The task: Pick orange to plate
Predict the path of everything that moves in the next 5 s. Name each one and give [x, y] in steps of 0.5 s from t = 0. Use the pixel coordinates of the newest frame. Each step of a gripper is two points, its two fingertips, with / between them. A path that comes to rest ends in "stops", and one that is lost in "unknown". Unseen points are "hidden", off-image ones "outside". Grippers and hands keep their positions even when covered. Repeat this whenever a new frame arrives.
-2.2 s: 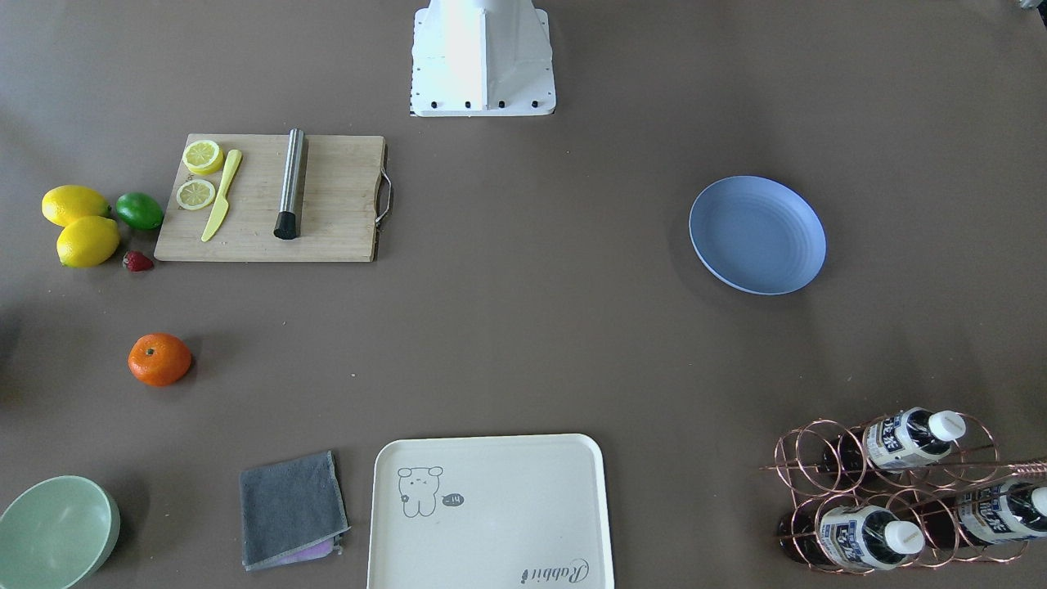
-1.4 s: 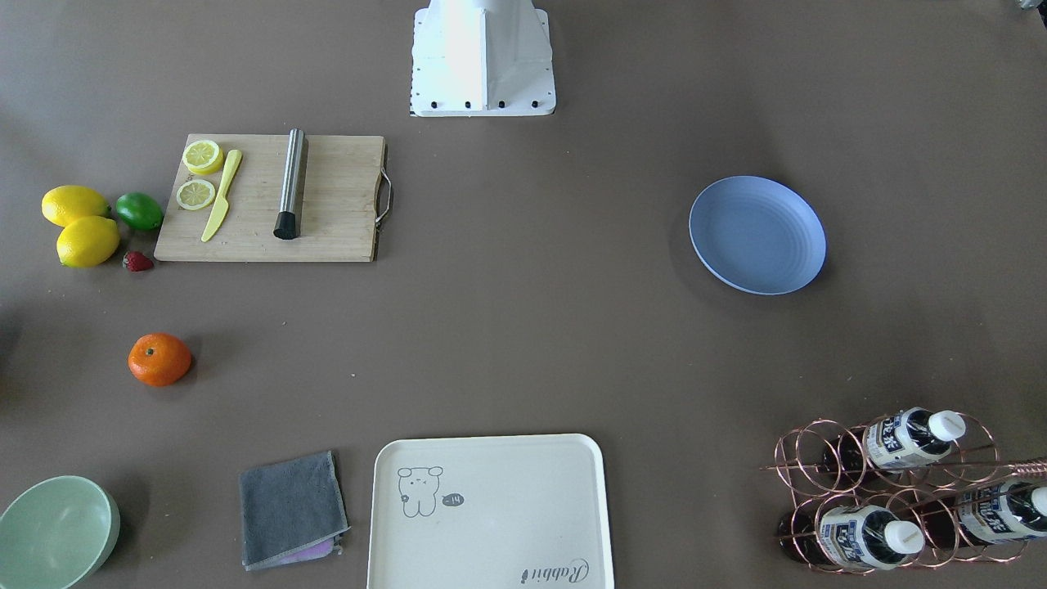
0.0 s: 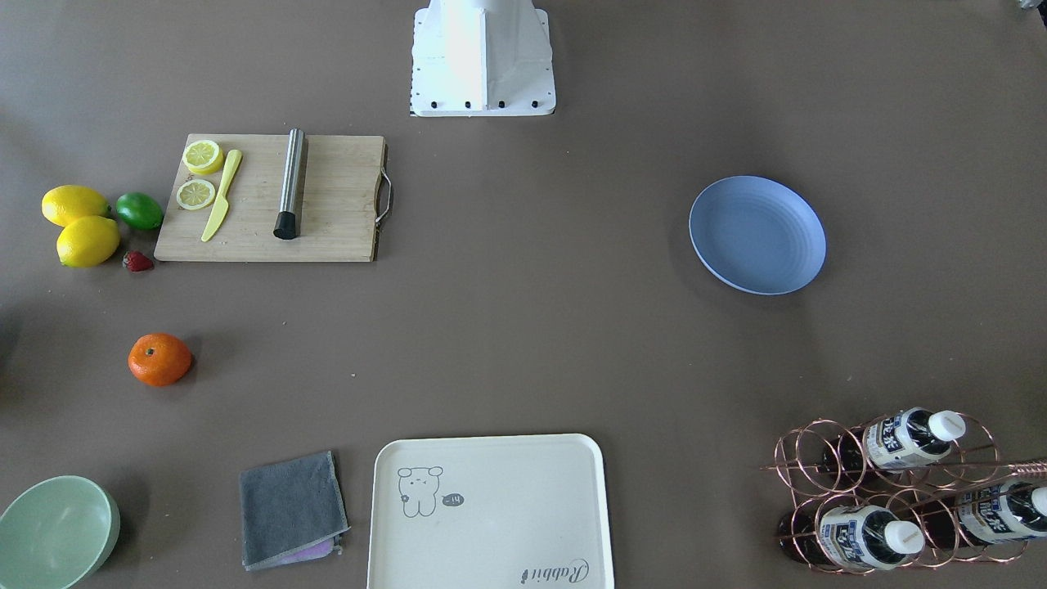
blue plate: [757, 236] [757, 236] [757, 236] [757, 236] [757, 236] [753, 236] [687, 246] [604, 259] [522, 272] [493, 279] [480, 284]
robot's left gripper: outside outside/[1030, 220] [945, 258]/[898, 243] [848, 257]/[805, 244] [826, 253]/[796, 243] [808, 249]/[795, 244] [801, 244]/[799, 242] [733, 268]/[731, 267] [598, 280]/[595, 279] [540, 283]/[538, 283] [609, 300]/[576, 294]
robot's right gripper: outside outside [56, 286]/outside [73, 278]/[8, 282] [75, 278]/[9, 282] [75, 278]/[9, 282] [75, 278]/[9, 282] [76, 278]/[10, 282] [75, 279]/[10, 283] [77, 281]/[11, 285] [83, 287]/[17, 291]

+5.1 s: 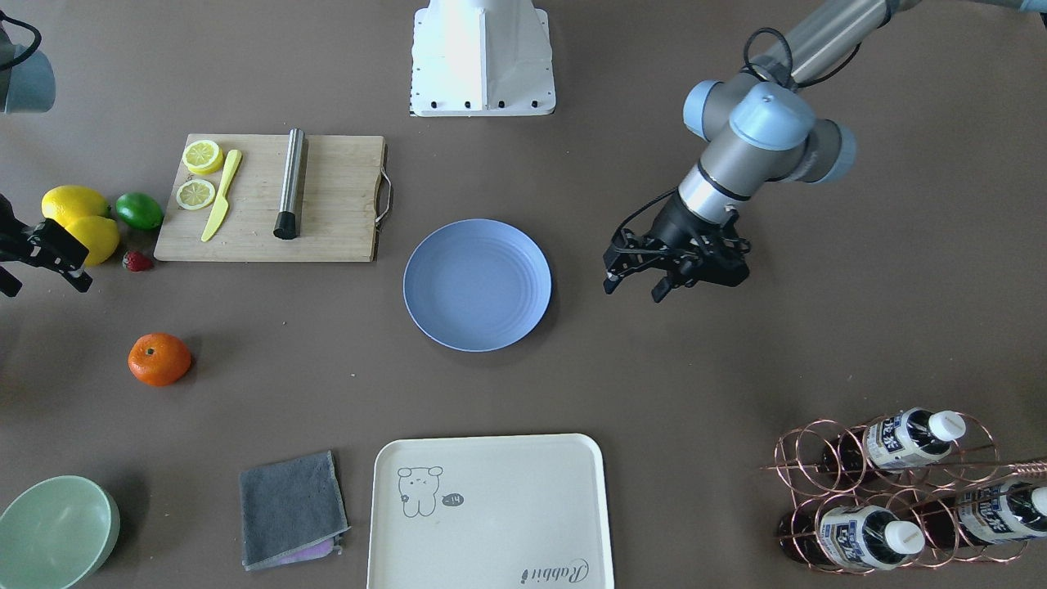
orange: [159, 358] [159, 358] [159, 358] [159, 358] [159, 358] [162, 358] [207, 347] [251, 337] [368, 300] [468, 269] [475, 273]
robot's left gripper: [635, 301]/[595, 294] [886, 289]/[836, 273] outside/[1009, 249] outside/[1026, 237] outside/[1023, 235] outside/[1023, 235] outside/[1023, 234] outside/[1022, 233] outside/[1017, 223] outside/[1015, 217] outside/[1014, 215]
robot's right gripper: [85, 288]/[19, 293] [115, 311]/[49, 316] [154, 336]/[84, 338] [173, 357]/[104, 361] [187, 351]/[121, 356] [190, 359]/[126, 366] [196, 363]/[146, 367] [267, 344]/[217, 344] [425, 298]/[378, 288] [497, 282]/[454, 270] [497, 284]/[454, 273]

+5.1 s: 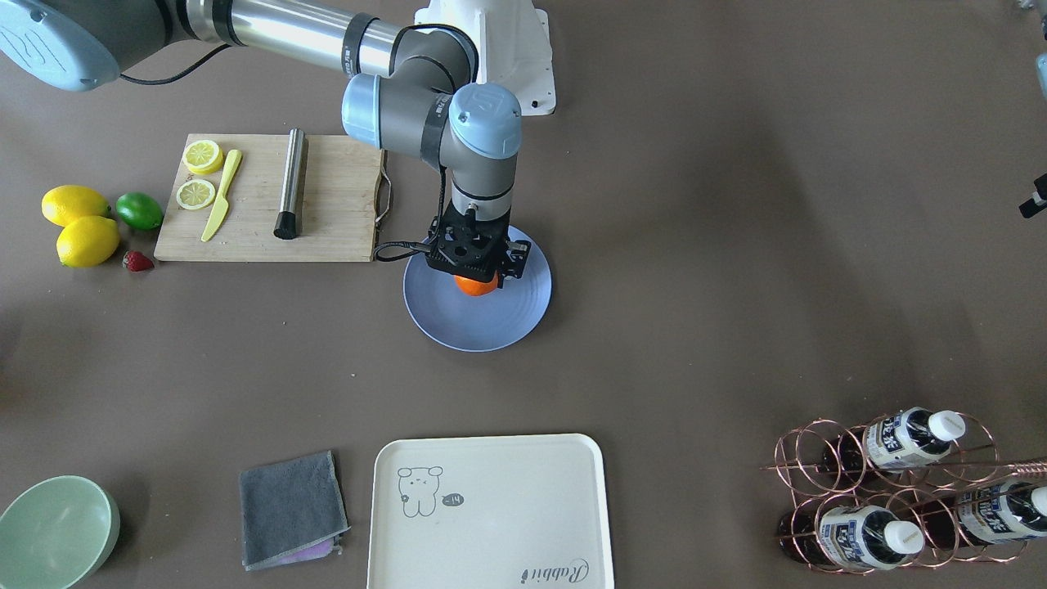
robot's left gripper: outside/[1014, 215] outside/[1014, 215] outside/[1013, 210] outside/[1013, 202] outside/[1026, 181] outside/[1042, 181] outside/[1044, 182] stops
robot's right gripper: [496, 284]/[454, 273] [501, 290]/[445, 276] [347, 356]/[280, 346] [93, 357]/[12, 360] outside outside outside stops

